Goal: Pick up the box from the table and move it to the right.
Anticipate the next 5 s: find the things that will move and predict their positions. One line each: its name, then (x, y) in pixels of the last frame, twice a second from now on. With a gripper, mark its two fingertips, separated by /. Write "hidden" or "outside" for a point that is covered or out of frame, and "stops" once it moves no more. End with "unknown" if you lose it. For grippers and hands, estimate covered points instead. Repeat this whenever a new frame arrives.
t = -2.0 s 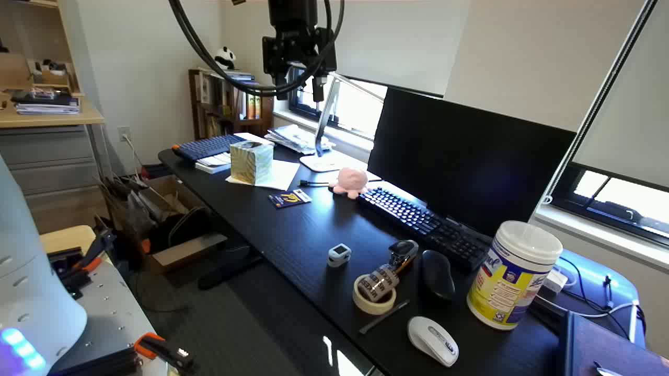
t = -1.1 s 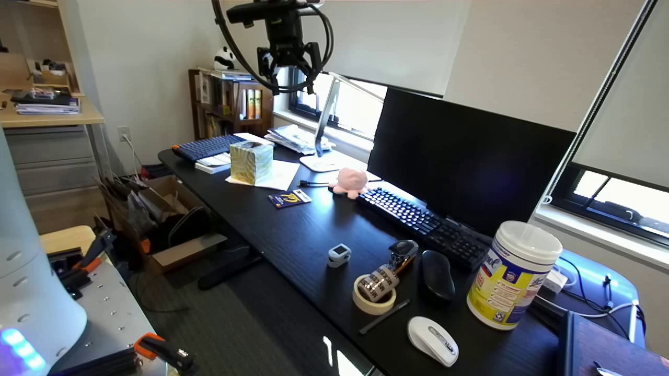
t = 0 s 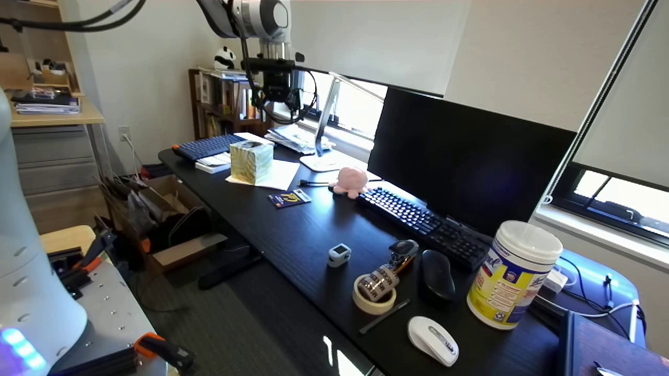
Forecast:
yellow-green patterned tissue box: (252, 162) (252, 162) (252, 162) (252, 162) (253, 158) (256, 148) (268, 153) (289, 176) (313, 188) (340, 189) (334, 191)
gripper: (292, 124)/(265, 122) (272, 146)/(248, 142) (271, 148)/(250, 144) (270, 158)/(255, 154) (269, 157)/(263, 156) (276, 136)/(274, 137) (280, 136)/(277, 137) (300, 153)/(297, 154) (343, 200)/(340, 200) (376, 180)/(373, 182) (365, 168)/(363, 169)

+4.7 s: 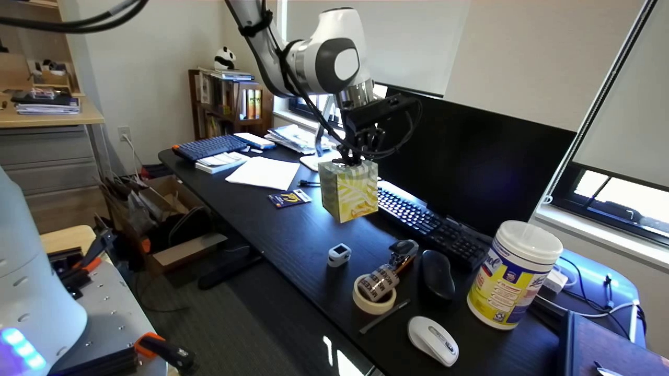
yellow-green patterned tissue box: (349, 189) (326, 191) (307, 195) (309, 207) (312, 219) (312, 221) (312, 222) (316, 222) (316, 222) (316, 221) (318, 211)
gripper: (369, 170)/(366, 172) (360, 170)/(358, 171) (320, 177)/(318, 178) (324, 191)/(323, 192) (326, 199)/(324, 200) (328, 202)/(327, 203) (331, 205)/(329, 206) (336, 204)/(325, 209) (337, 199)/(316, 209) (328, 192)/(309, 206) (338, 178)/(318, 194)

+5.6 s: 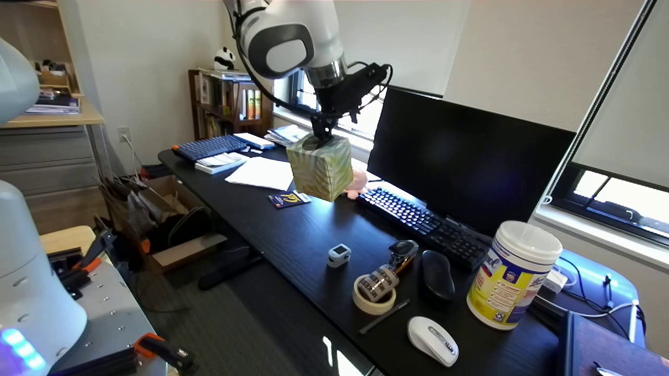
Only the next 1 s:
yellow-green patterned tissue box: (321, 166) (312, 184) (302, 202)
gripper: (353, 123)/(332, 143) (349, 87)/(322, 106) (334, 81)/(303, 95)

